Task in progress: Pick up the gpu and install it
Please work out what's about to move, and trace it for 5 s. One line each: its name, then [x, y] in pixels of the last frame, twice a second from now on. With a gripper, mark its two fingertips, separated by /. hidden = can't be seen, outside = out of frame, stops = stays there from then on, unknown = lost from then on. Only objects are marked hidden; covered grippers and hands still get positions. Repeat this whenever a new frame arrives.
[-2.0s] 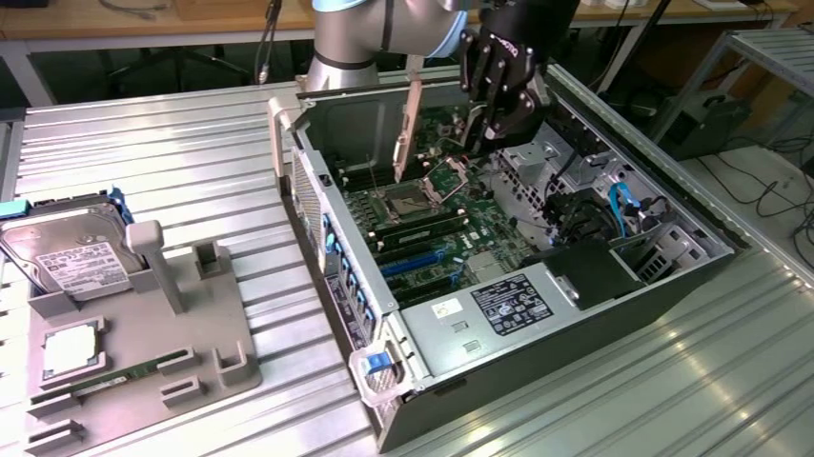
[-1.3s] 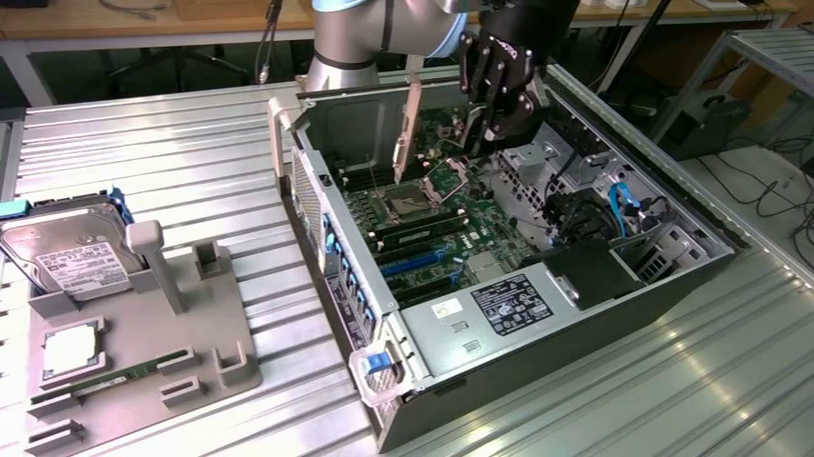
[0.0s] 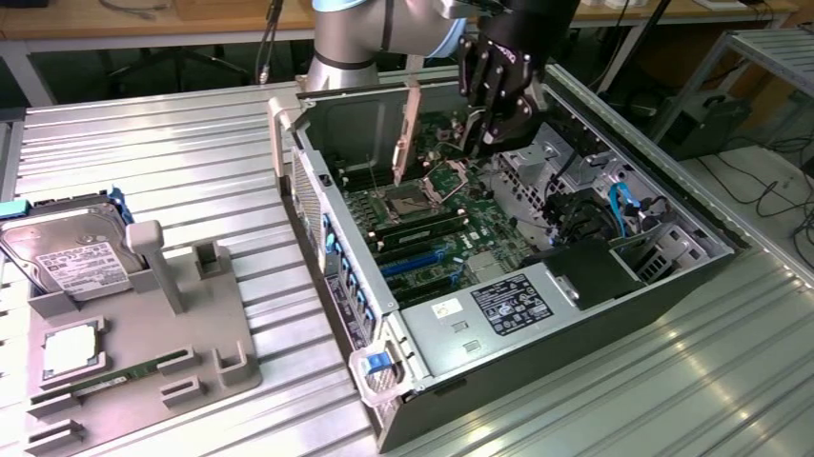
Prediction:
green graphics card with fan: [474, 131] [474, 133] [474, 134] [473, 135] [473, 138] [473, 141] [472, 144] [472, 147] [470, 152] [466, 158] [463, 164]
gripper: [472, 143]/[480, 154] [471, 144]/[479, 155] [471, 145]/[479, 156] [470, 147]/[478, 157] [470, 148]/[478, 159] [469, 150]/[477, 160] [468, 151]/[476, 162] [469, 154]/[477, 165] [468, 161]/[476, 172] [467, 167]/[475, 178] [464, 173]/[472, 183]

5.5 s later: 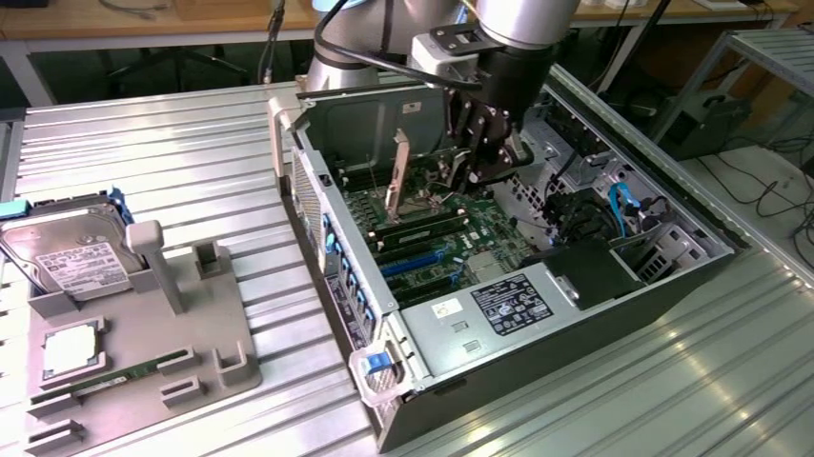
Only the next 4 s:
green graphics card with fan: [459, 170] [452, 175] [445, 181] [443, 185] [442, 189] [442, 194] stops
gripper: [459, 178]/[467, 189] [454, 183]/[461, 194] [445, 190]/[452, 201] [444, 194]/[451, 205] [443, 196]/[450, 207] [442, 199]/[449, 210] stops

